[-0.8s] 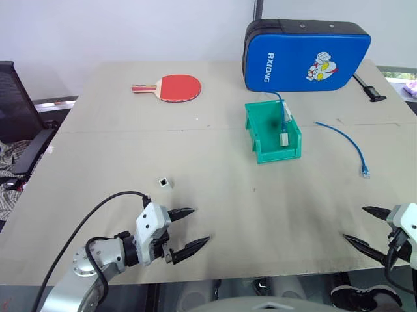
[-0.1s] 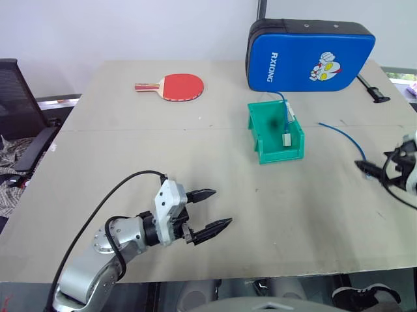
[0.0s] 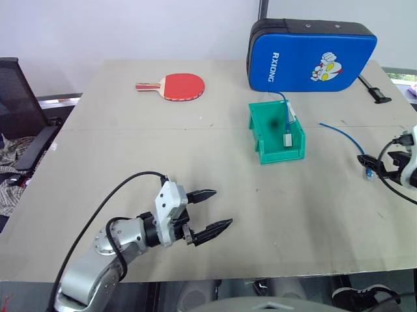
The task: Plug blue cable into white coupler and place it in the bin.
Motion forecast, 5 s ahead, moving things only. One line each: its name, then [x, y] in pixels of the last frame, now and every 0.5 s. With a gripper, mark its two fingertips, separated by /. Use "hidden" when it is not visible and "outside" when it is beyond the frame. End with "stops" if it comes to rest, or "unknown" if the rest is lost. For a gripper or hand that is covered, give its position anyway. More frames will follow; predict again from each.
blue network cable: [354, 142] [346, 138] [341, 137] [317, 160] [291, 182] [283, 185] [275, 188] [276, 179] [282, 163] [290, 161] [294, 158]
left gripper: [217, 192]/[233, 220] [216, 190]/[232, 218] [215, 190]/[231, 219] [215, 189]/[232, 218] [214, 186]/[230, 213] [222, 180]/[232, 207] [230, 181]/[235, 202] [241, 186]/[243, 190] [250, 176]/[251, 179] [229, 166]/[236, 176] [170, 172]/[182, 185]
right gripper: [387, 153]/[357, 157] [365, 148]/[356, 163] [351, 153]/[354, 166] [312, 183]/[314, 190] [273, 205]/[272, 213] [279, 202]/[275, 221] [284, 199]/[276, 226] [277, 188]/[266, 206] [263, 173]/[256, 180] [259, 169]/[257, 172] [266, 166]/[264, 169]

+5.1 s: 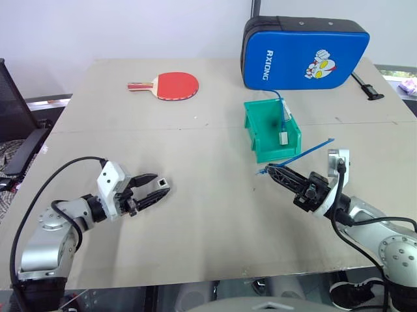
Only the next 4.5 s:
blue network cable: [295, 158] [298, 161] [292, 147] [283, 143] [275, 144] [266, 145] [276, 141] [296, 99] [289, 114] [280, 121]
white coupler: [164, 185] [166, 185] [229, 182] [253, 185] [254, 188] [255, 188] [257, 181] [267, 140] [272, 144] [268, 147]
left gripper: [158, 175]/[170, 189] [169, 183]/[176, 189] [230, 178]/[236, 188] [254, 180]/[259, 192] [255, 183]/[259, 195] [256, 184]/[260, 196] [242, 176]/[251, 196] [215, 162]/[231, 185] [208, 157]/[227, 179] [193, 171]/[211, 192]
right gripper: [267, 165]/[265, 168] [269, 169]/[267, 172] [264, 169]/[262, 174] [259, 172]/[258, 178] [256, 176]/[256, 182] [254, 178]/[255, 185] [259, 171]/[258, 176] [273, 125]/[271, 129] [301, 103]/[288, 119] [340, 156]/[321, 179]

